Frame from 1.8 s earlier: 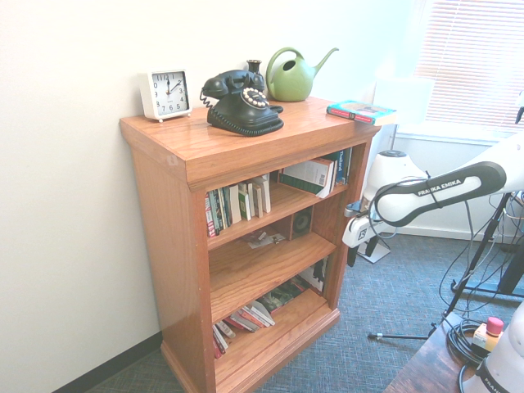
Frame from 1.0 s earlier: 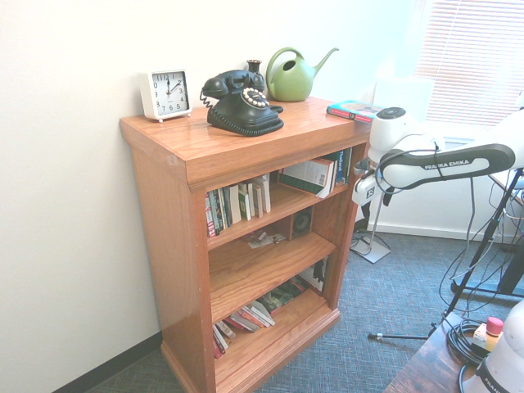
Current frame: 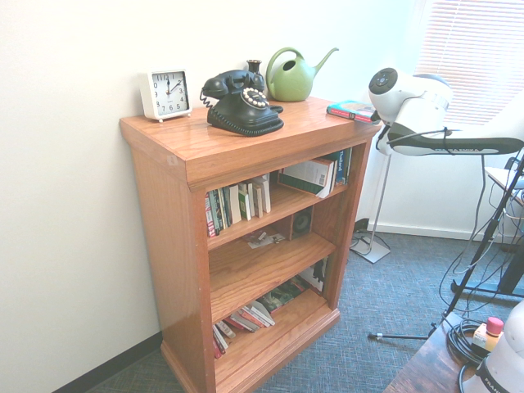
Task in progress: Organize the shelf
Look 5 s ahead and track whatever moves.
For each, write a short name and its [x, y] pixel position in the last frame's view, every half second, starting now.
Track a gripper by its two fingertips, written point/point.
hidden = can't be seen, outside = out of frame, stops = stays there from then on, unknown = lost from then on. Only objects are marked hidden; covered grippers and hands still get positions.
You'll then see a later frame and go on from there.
teal and red book: [361, 112] [361, 112] [361, 112] [361, 112] hidden hidden hidden hidden hidden hidden [375, 91]
robot gripper: [398, 148]/[412, 131] [394, 140]/[404, 119] [390, 133]/[396, 109] [384, 130]/[387, 104] [378, 129]/[380, 103] [376, 128]/[377, 104] [374, 124]/[375, 110] [375, 119]/[376, 110] [378, 111]/[381, 103] [381, 102]/[386, 96] [380, 109]/[387, 104]

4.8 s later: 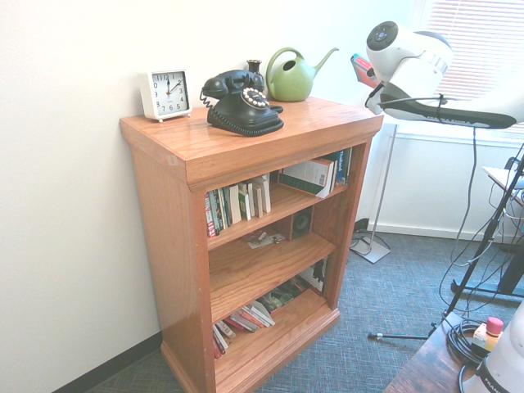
teal and red book: [377, 81] [372, 106] [366, 131] [358, 156] [346, 178] [336, 192] [320, 203] [306, 204] [294, 202] [300, 200] [297, 199]
robot gripper: [382, 97]/[389, 92] [377, 126]/[384, 122] [372, 155]/[380, 151] [365, 183]/[373, 180] [353, 206]/[361, 203] [343, 219]/[351, 217] [327, 229]/[335, 226] [311, 230]/[319, 227] [296, 228]/[304, 224] [314, 215]/[321, 212] [310, 215]/[317, 212]

